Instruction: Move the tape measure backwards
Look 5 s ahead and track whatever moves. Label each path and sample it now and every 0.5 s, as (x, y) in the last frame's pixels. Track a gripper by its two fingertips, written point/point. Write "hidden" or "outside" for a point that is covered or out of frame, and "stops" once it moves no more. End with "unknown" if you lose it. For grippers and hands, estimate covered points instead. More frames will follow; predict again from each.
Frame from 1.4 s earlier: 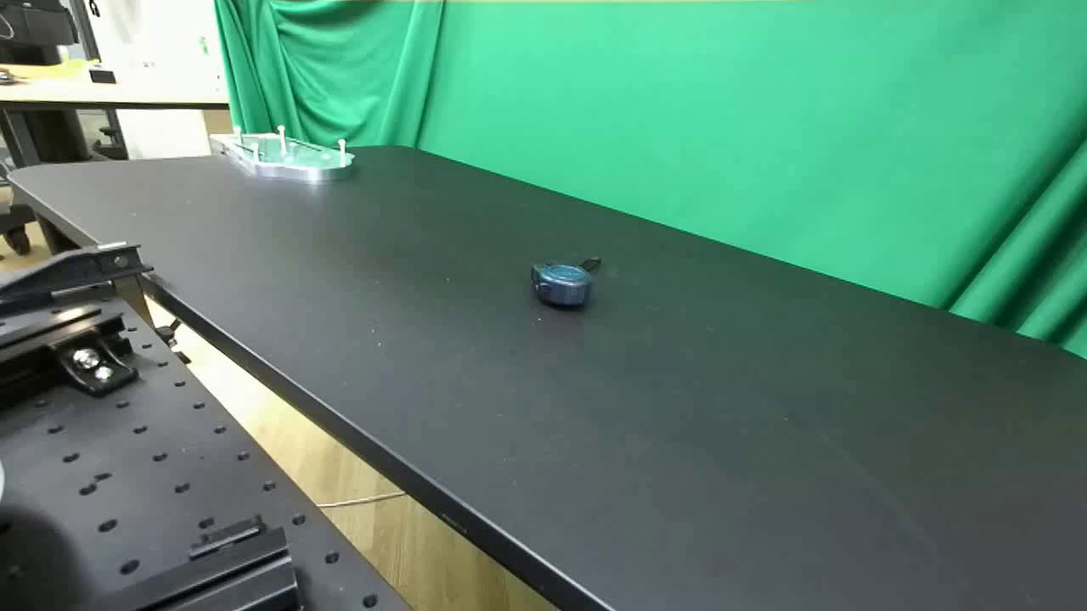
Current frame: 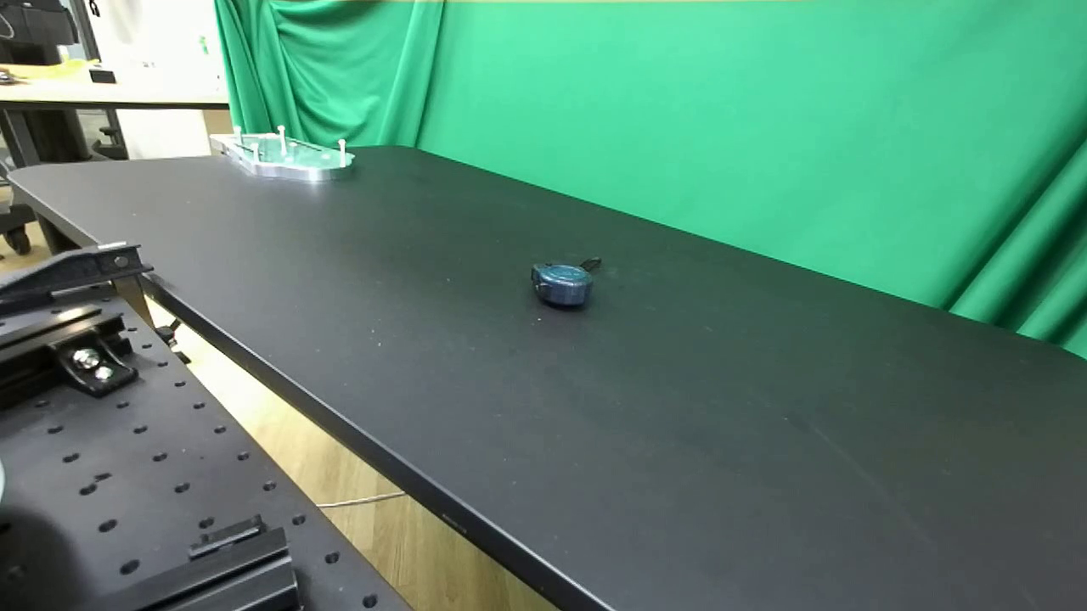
black two-finger gripper: outside outside outside outside (540, 56)/(659, 66) (540, 103)/(650, 113) (540, 151)/(642, 161) (538, 197)/(633, 207) (532, 248)/(624, 256) (525, 270)/(613, 279) (529, 277)/(610, 285)

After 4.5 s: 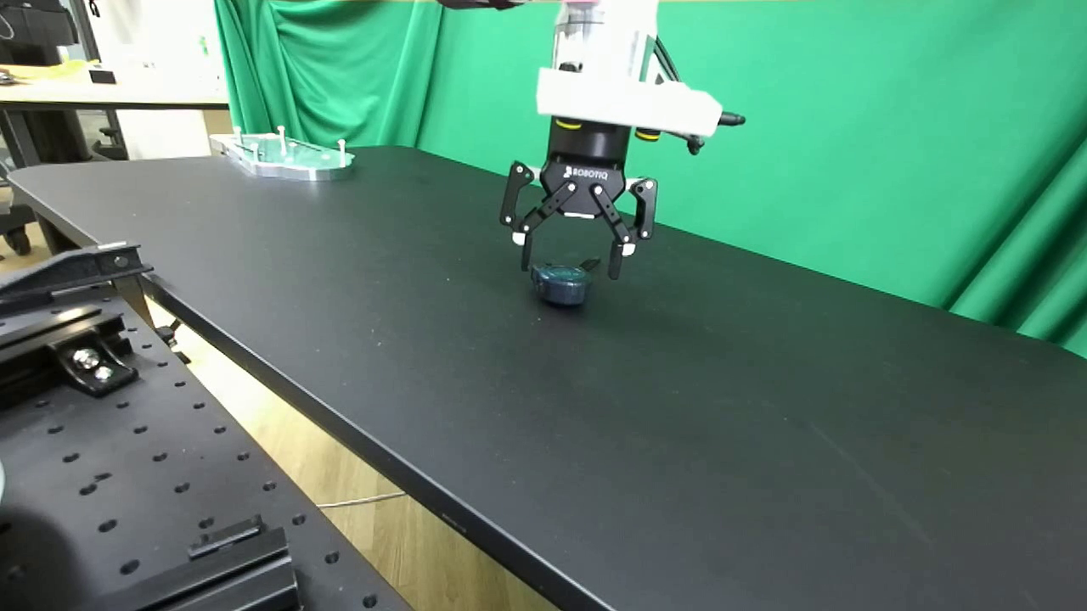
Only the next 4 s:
dark blue tape measure: (562, 283) (562, 283) (561, 281) (554, 266) (563, 255) (571, 244) stops
black two-finger gripper: (525, 270)/(613, 278) (529, 276)/(612, 284) (534, 286)/(593, 295) (527, 271)/(585, 278) (537, 259)/(592, 266) (547, 248)/(599, 255) (555, 242)/(606, 250) (549, 238)/(612, 246) (514, 208)/(584, 223)

